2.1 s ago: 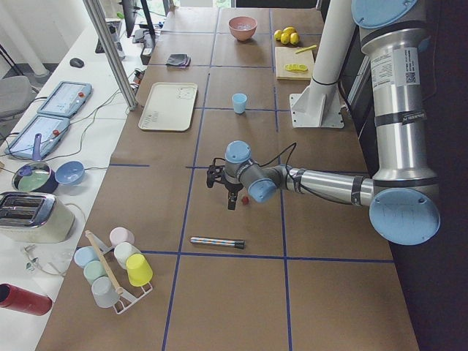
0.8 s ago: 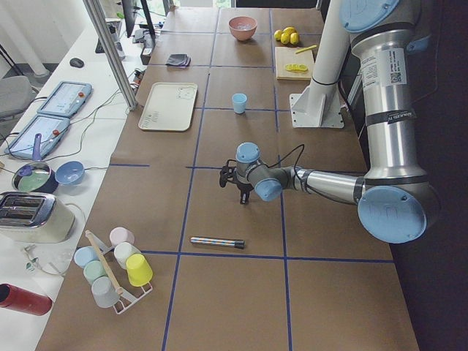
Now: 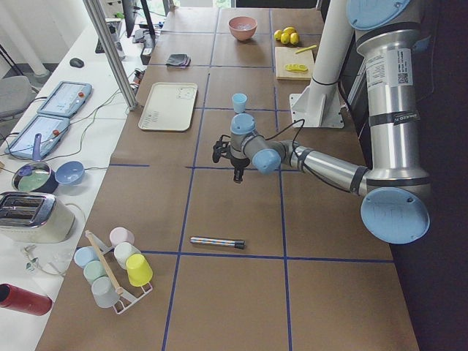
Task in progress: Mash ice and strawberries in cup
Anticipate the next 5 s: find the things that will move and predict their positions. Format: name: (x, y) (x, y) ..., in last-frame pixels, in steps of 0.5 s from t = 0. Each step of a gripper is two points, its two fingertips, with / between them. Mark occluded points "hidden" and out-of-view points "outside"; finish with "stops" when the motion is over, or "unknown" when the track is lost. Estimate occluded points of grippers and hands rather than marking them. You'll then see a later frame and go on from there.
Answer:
small red strawberry: (238, 181) (231, 140) (229, 106) (234, 93) (236, 92) hidden hidden hidden hidden hidden hidden
robot's left gripper: (238, 182)/(239, 176) (229, 137)/(230, 132) (229, 105)/(230, 101) (235, 94)/(234, 90) (237, 94)/(237, 90) (239, 95)/(238, 90) (238, 97)/(237, 86) (227, 116)/(230, 104) (203, 149)/(210, 135) (193, 196)/(203, 177) (197, 233)/(206, 212)

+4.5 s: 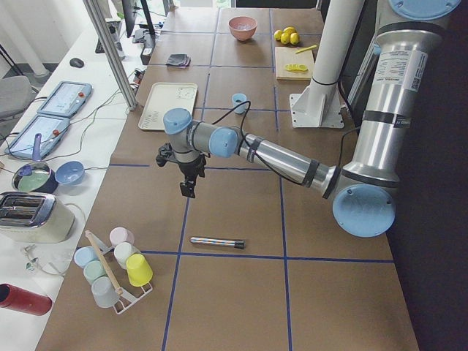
steel muddler with black tip: (217, 242) (217, 242) (217, 242) (217, 242) (217, 242) (217, 242) (216, 241) (212, 228) (197, 182) (181, 135) (181, 98)
robot's left gripper: (193, 197)/(203, 178) (197, 233)/(206, 212) (196, 252)/(202, 230) (204, 246)/(209, 226) (206, 246)/(210, 229) (207, 247)/(211, 231) (207, 246)/(210, 234) (204, 239)/(206, 233) (175, 201)/(179, 196) (161, 142)/(165, 138) (172, 91)/(178, 88)

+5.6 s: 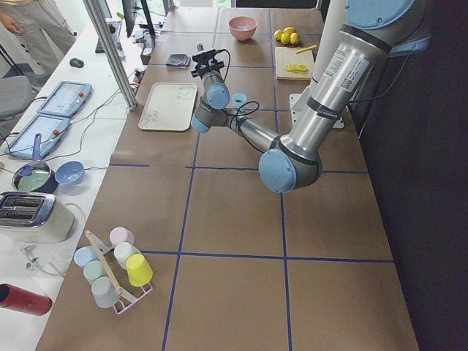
steel muddler with black tip: (206, 67) (226, 67) (238, 72) (242, 77) (240, 78) (239, 81) (240, 85) (237, 78) (233, 67) (227, 72) (221, 88)
robot's left gripper: (202, 60)/(208, 59) (221, 58)/(227, 57) (239, 64)/(245, 63) (239, 69)/(244, 68) (236, 69)/(241, 68) (236, 77)/(241, 76) (238, 79)/(242, 78) (235, 70)/(240, 68) (228, 58)/(233, 57) (225, 56)/(230, 55) (221, 70)/(225, 69)

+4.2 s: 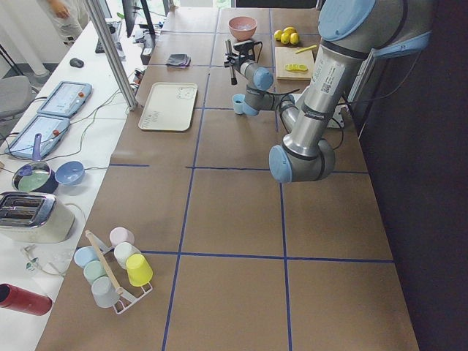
steel muddler with black tip: (231, 62) (225, 79) (218, 96) (212, 116) (207, 152) (203, 185) (208, 210) (212, 235) (216, 237) (220, 239) (221, 239)
robot's left gripper: (227, 55)/(232, 54) (224, 60)/(229, 59) (215, 81)/(220, 80) (201, 112)/(205, 111) (190, 144)/(194, 142) (194, 189)/(197, 185) (202, 221)/(204, 216) (201, 239)/(202, 233) (207, 240)/(208, 234) (209, 242)/(211, 236) (208, 246)/(212, 227)

